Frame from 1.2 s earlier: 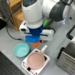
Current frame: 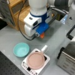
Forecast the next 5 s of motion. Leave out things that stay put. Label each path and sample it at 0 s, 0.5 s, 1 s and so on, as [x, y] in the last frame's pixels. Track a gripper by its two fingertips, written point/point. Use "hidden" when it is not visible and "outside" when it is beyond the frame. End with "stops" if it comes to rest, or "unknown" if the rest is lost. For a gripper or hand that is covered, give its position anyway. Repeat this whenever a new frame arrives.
orange toy carrot: [42, 35] [43, 28] [41, 25] [41, 25] [40, 25] [40, 26] [40, 26] stops
gripper: [38, 33]/[42, 30] [40, 27]/[42, 24] [38, 25]/[40, 22] [37, 25]/[39, 23] [38, 25]/[40, 23] [38, 24]/[40, 22] [36, 25]/[42, 20] [36, 24]/[43, 20] [38, 22]/[47, 19] [42, 22]/[52, 22] [43, 22]/[54, 26]

